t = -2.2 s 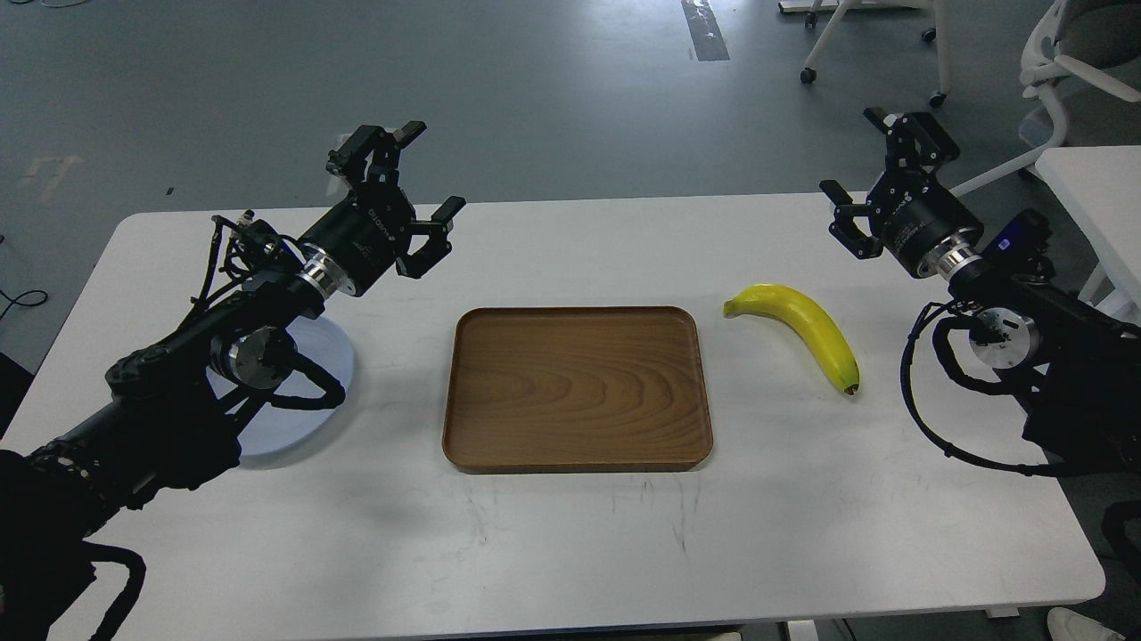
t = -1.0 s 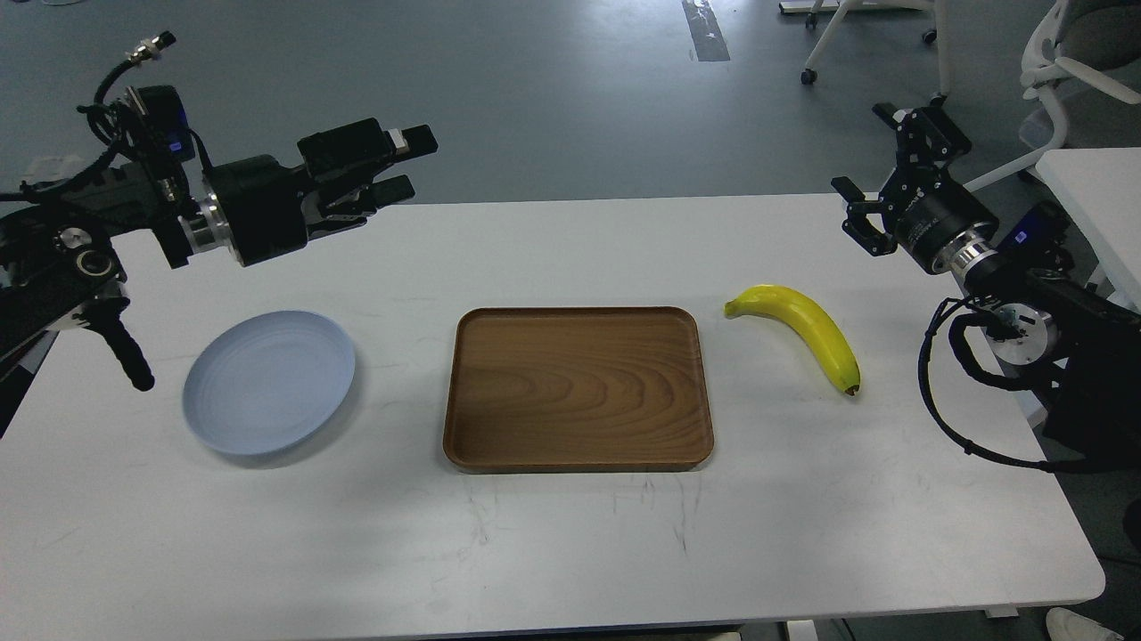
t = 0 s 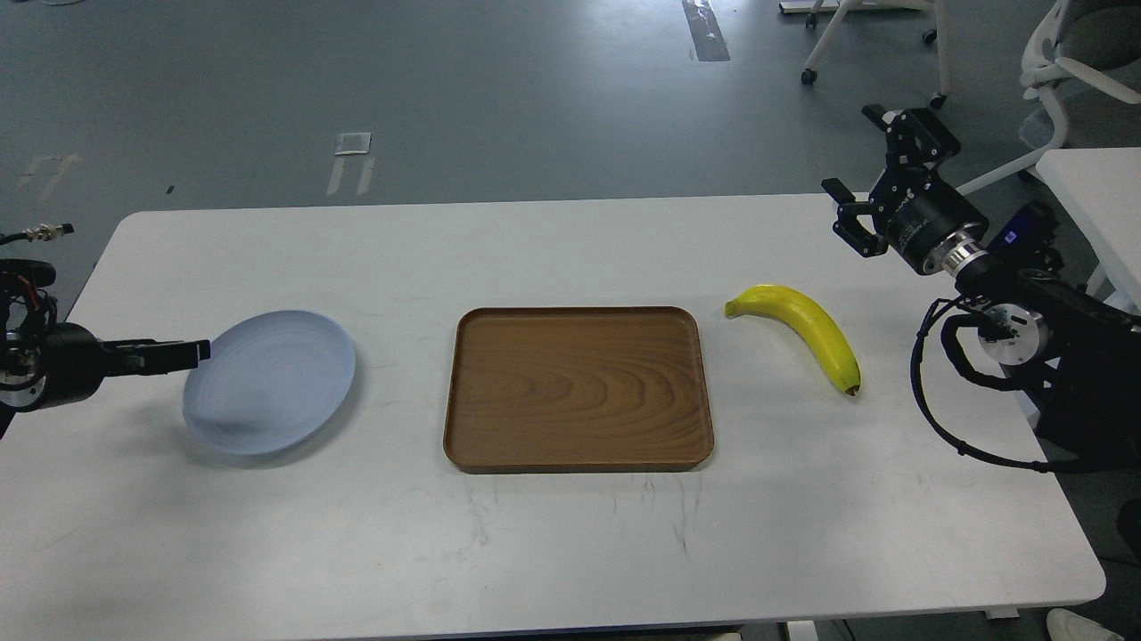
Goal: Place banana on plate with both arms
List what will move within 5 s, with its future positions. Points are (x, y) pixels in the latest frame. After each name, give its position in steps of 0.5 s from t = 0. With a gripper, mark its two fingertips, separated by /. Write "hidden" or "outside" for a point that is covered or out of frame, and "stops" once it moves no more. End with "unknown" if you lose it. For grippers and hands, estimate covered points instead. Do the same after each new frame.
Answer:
light blue plate: (269, 381) (271, 382) (273, 383) (275, 385) (353, 371) (464, 358) (540, 365) (563, 370) (569, 377) stops
robot's left gripper: (210, 342)/(146, 342) (220, 378)/(158, 380) (220, 384)/(188, 387) (200, 380)/(200, 380) (258, 302)/(258, 302) (409, 287)/(409, 287) (483, 323)/(483, 323) (506, 330)/(506, 330) (513, 337)/(507, 335) (548, 324)/(492, 316) (445, 30)/(450, 107)
robot's right gripper: (875, 106)/(833, 174) (876, 106)/(835, 174) (875, 107)/(833, 175) (874, 107)/(833, 175) (877, 105)/(835, 173) (890, 85)/(846, 155) (915, 60)/(869, 133) (930, 63)/(883, 135) (928, 66)/(881, 138) (931, 66)/(884, 138) (897, 89)/(893, 156)

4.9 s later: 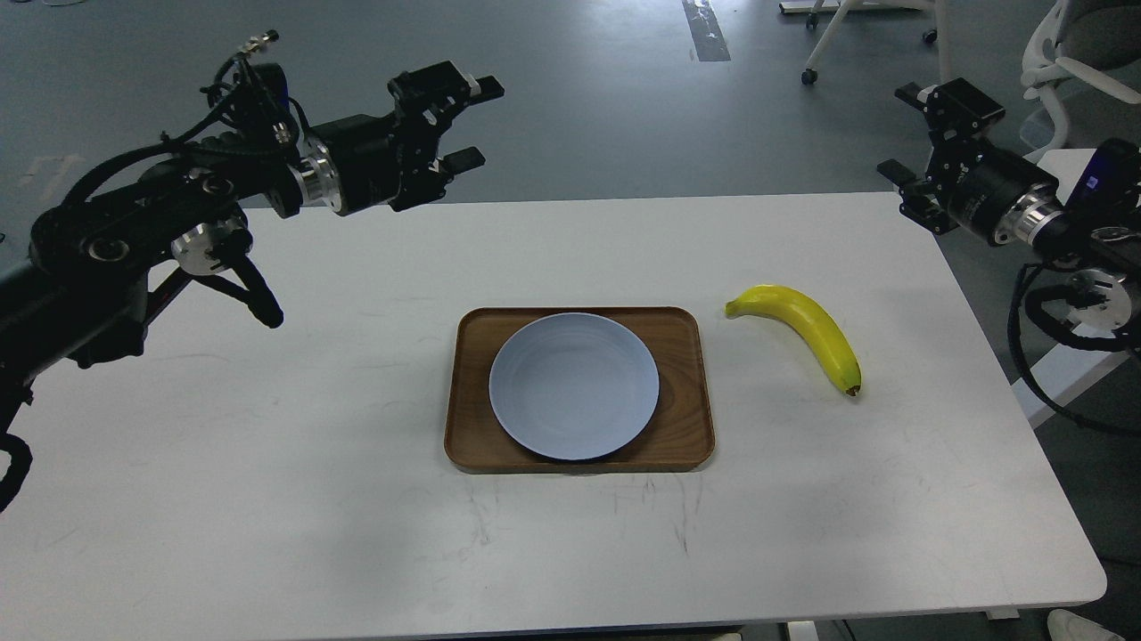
yellow banana: (804, 326) (804, 326) (804, 326) (804, 326) (804, 326) (781, 295) (730, 258) (623, 324) (594, 351) (579, 365) (578, 374)
robot's left gripper: (488, 70)/(477, 140) (389, 17)/(417, 98) (401, 32)/(428, 111) (400, 32)/(427, 111) (394, 30)/(421, 109) stops
robot's right gripper: (909, 86)/(890, 157) (824, 214)/(874, 235) (793, 322)/(851, 319) (795, 323)/(850, 319) (792, 340)/(826, 336) (798, 330)/(804, 329) (734, 268)/(741, 267) (629, 338)/(638, 335) (603, 378)/(614, 373) (585, 374)/(603, 366) (575, 379)/(624, 357)

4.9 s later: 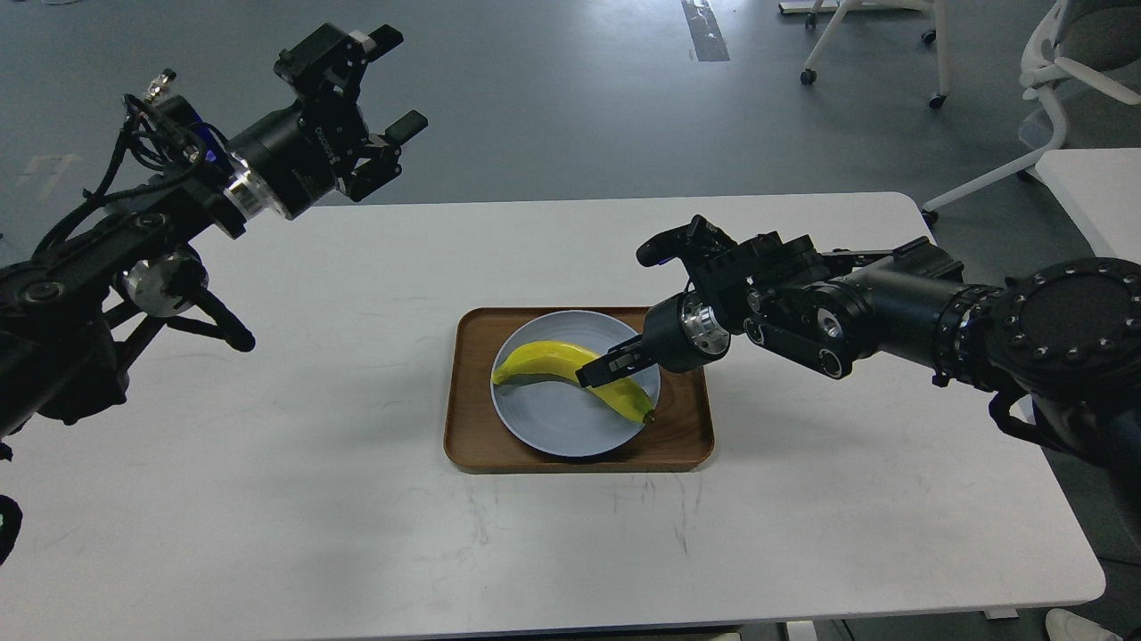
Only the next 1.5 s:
robot's left gripper: (390, 26)/(418, 105) (380, 24)/(410, 103) (367, 61)/(407, 135) unknown
robot's right gripper: (575, 379)/(624, 357) (603, 215)/(651, 232) (754, 96)/(739, 164) unknown

